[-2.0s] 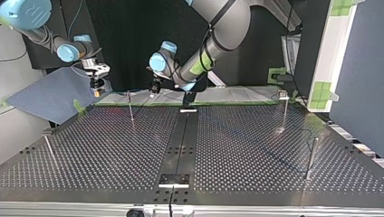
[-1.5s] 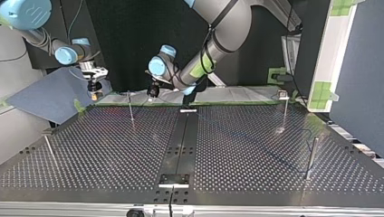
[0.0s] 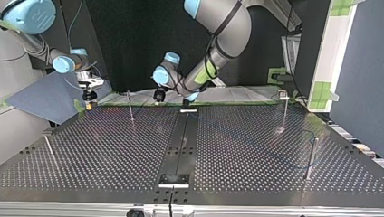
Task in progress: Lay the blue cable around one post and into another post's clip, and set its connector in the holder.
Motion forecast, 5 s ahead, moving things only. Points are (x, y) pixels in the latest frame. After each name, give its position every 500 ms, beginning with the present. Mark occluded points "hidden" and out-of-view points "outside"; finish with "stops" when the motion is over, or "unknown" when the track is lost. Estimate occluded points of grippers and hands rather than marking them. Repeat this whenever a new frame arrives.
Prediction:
robot's left gripper: (157, 104) (159, 108) (159, 105) (149, 101) (139, 92) (139, 89) (138, 88) (138, 88) (139, 89) stops

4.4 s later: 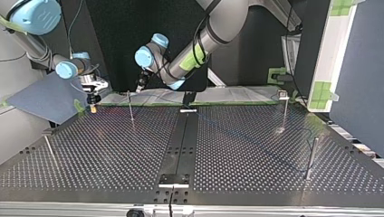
robot's left gripper: (139, 89) (140, 88) (142, 88) (143, 88) (146, 87) (147, 93) (149, 98) (150, 100) (158, 103) (166, 98) (173, 90)

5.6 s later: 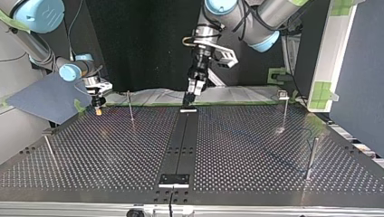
blue cable: (226, 130) (226, 130) (226, 130) (225, 130) (224, 129) (220, 128) (215, 127) (211, 126) (208, 125) (204, 123) (202, 122)
dark cable connector: (100, 111) (101, 111) (101, 111) (102, 114) (101, 117) (94, 119) (84, 123) (75, 124) (67, 124) (59, 123) (53, 123)
robot's left gripper: (194, 92) (212, 94) (231, 87) (236, 70) (241, 54) (246, 40) stops
robot's right gripper: (101, 110) (102, 111) (103, 111) (104, 112) (103, 118) (95, 117) (89, 119) (73, 127) (69, 125) (59, 123) (53, 121)

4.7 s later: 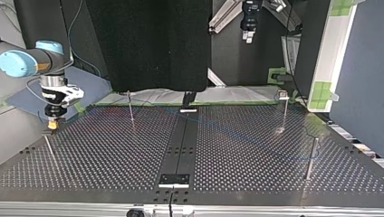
dark cable connector: (56, 123) (51, 122) (47, 122) (43, 122) (45, 122) (45, 123) stops
robot's right gripper: (57, 122) (50, 121) (47, 122) (43, 122) (45, 122) (49, 122) (48, 124) stops

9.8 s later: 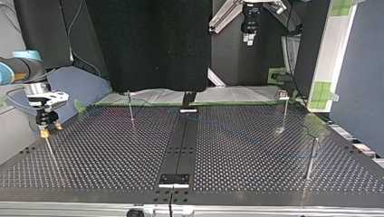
robot's left gripper: (248, 42) (248, 42) (248, 42) (248, 42) (249, 42) (249, 41) (249, 41) (249, 41) (249, 42) (244, 54) (243, 58)
robot's right gripper: (50, 130) (51, 130) (54, 130) (58, 129) (62, 127) (64, 126) (63, 123) (63, 124) (70, 120) (93, 114) (112, 107)

